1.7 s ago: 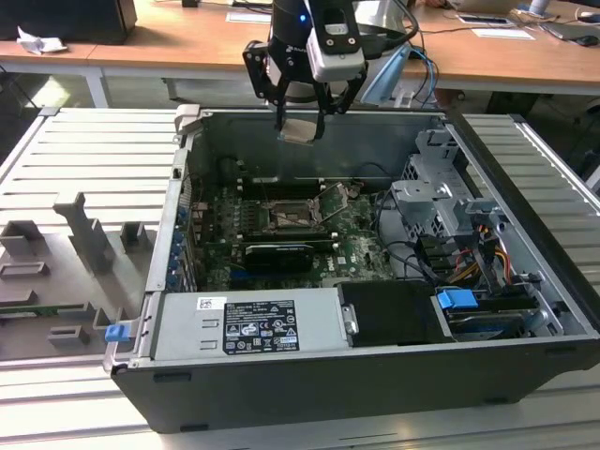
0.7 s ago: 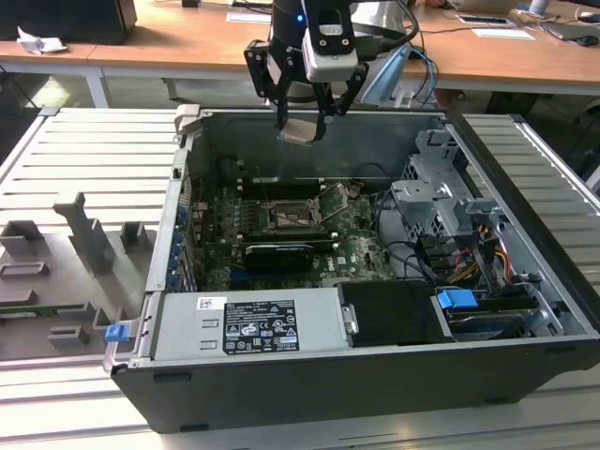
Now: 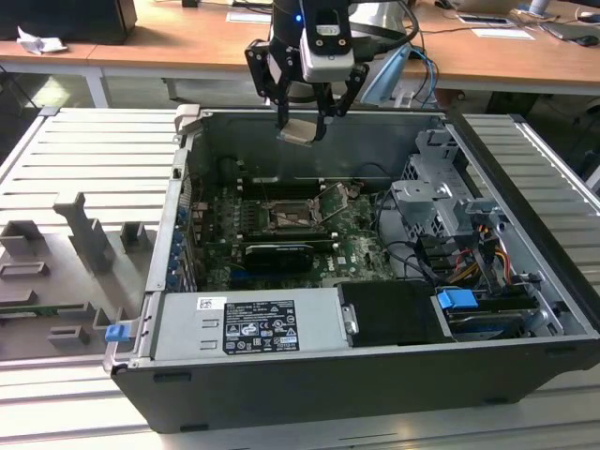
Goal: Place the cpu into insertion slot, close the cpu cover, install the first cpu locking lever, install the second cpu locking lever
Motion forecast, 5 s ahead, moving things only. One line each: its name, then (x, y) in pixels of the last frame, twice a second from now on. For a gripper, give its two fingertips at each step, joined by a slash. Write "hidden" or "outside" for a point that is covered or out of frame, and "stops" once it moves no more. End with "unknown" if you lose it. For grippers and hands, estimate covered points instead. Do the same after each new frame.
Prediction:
silver cpu chip: (298, 132) (299, 133) (299, 134) (299, 136) (300, 137) (300, 139) (300, 141) (300, 143) (301, 145) stops
gripper: (317, 138)/(285, 129) (317, 139)/(286, 129) (318, 140)/(287, 129) (318, 142)/(289, 130) (318, 144)/(289, 132) (318, 147)/(290, 134) (318, 149)/(292, 135) (318, 152)/(293, 136) (317, 155)/(293, 139) (317, 157)/(293, 141) (316, 160)/(294, 143)

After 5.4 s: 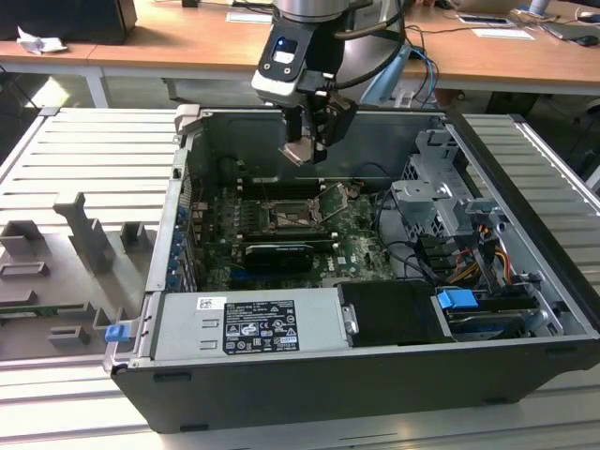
silver cpu chip: (302, 151) (302, 155) (302, 158) (301, 160) (301, 161) (301, 162) (301, 163) (301, 164) stops
gripper: (316, 163)/(296, 145) (315, 167)/(298, 149) (314, 169)/(299, 150) (313, 172)/(300, 152) (313, 173)/(301, 153) (312, 174)/(301, 154) (312, 175)/(301, 155) (312, 176)/(302, 155) (311, 177)/(302, 157) stops

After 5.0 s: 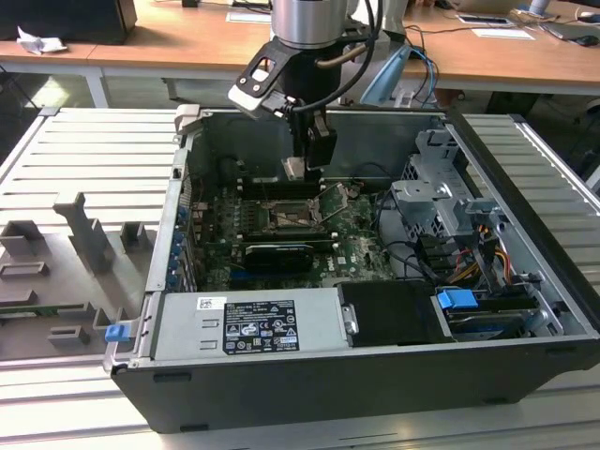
silver cpu chip: (301, 168) (300, 173) (300, 178) (299, 184) (298, 188) (298, 192) (297, 196) (295, 200) (293, 203) stops
gripper: (311, 181)/(301, 161) (310, 186)/(301, 166) (308, 192)/(302, 171) (307, 197)/(302, 176) (307, 201)/(301, 180) (306, 205)/(300, 184) (305, 209)/(299, 188) (303, 213)/(298, 193) (300, 216)/(295, 195) stops

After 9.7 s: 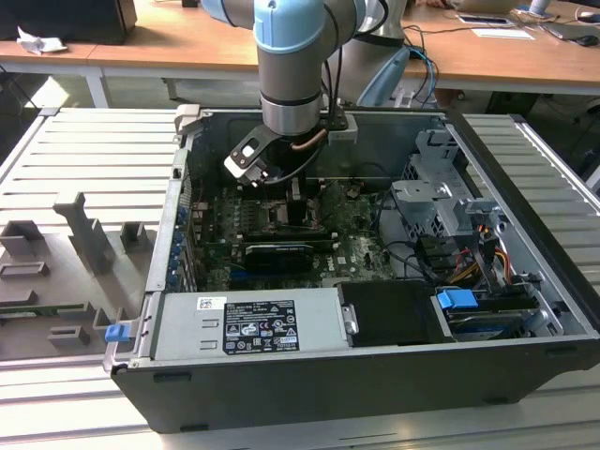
gripper: (295, 227)/(293, 208) (295, 228)/(293, 206) (295, 228)/(293, 205) (296, 225)/(293, 202) (295, 216)/(294, 210) (294, 212)/(294, 211) (294, 211)/(294, 211) (294, 210)/(294, 210) (294, 209)/(294, 209) (294, 208)/(294, 208) (295, 202)/(295, 202)

